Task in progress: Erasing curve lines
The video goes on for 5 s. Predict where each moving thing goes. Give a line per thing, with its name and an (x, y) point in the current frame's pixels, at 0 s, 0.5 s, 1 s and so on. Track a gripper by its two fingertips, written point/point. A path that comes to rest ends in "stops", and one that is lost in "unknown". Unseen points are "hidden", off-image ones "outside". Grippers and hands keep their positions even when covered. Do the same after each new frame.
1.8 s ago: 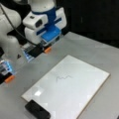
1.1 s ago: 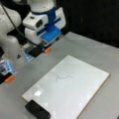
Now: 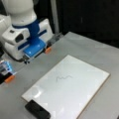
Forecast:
robot gripper: (27, 63)/(44, 51) (20, 77)/(38, 64) (21, 90)/(38, 75) (22, 103)/(38, 86) (22, 110)/(38, 93) (22, 112)/(38, 95) (24, 114)/(41, 96) (26, 115)/(42, 98) (27, 116)/(43, 100) (27, 116)/(44, 100) (28, 116)/(46, 101)

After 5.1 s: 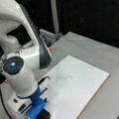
black whiteboard eraser: (38, 110) (38, 110) (38, 110) (38, 110) (38, 111) (38, 111) (38, 107) (38, 102) (40, 97) (46, 90) (46, 84)
robot gripper: (28, 116)/(46, 101) (29, 117)/(47, 104) (29, 117)/(47, 105) (29, 117)/(46, 105) (30, 117)/(45, 105) (33, 114)/(43, 107) (33, 110)/(43, 103) (33, 105)/(43, 98) (36, 99)/(46, 93) (41, 93)/(52, 87) (41, 86)/(52, 81)

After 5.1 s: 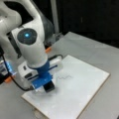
black whiteboard eraser: (46, 83) (46, 80) (47, 77) (48, 77) (50, 79) (54, 81) (55, 82) (58, 80) (62, 78) (67, 78) (71, 78)
robot gripper: (41, 85)/(52, 79) (41, 80)/(51, 75) (42, 76)/(52, 72) (43, 77)/(53, 73) (45, 79)/(55, 75) (50, 81)/(60, 76) (52, 82)/(61, 77) (54, 80)/(63, 75) (58, 78)/(67, 73) (63, 78)/(72, 73) (67, 78)/(76, 73)

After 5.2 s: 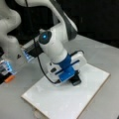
black whiteboard eraser: (73, 78) (75, 78) (77, 78) (72, 79) (56, 80) (43, 84) (38, 89) (37, 93) (35, 97) (39, 105) (42, 111)
robot gripper: (68, 78)/(78, 73) (70, 78)/(80, 73) (73, 78)/(82, 73) (68, 79)/(78, 74) (51, 80)/(61, 75) (39, 84)/(49, 79) (34, 90)/(44, 84) (32, 95)/(42, 89) (30, 100)/(39, 93) (35, 108)/(43, 100) (38, 115)/(46, 106)

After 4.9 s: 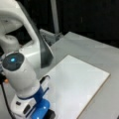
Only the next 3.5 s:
black whiteboard eraser: (43, 111) (42, 112) (41, 112) (41, 113) stops
robot gripper: (38, 115)/(46, 106) (38, 116)/(46, 108) (37, 116)/(46, 108) (37, 117)/(45, 109) (33, 117)/(48, 107) (31, 112)/(48, 99) (29, 104)/(47, 90) (27, 99)/(46, 85)

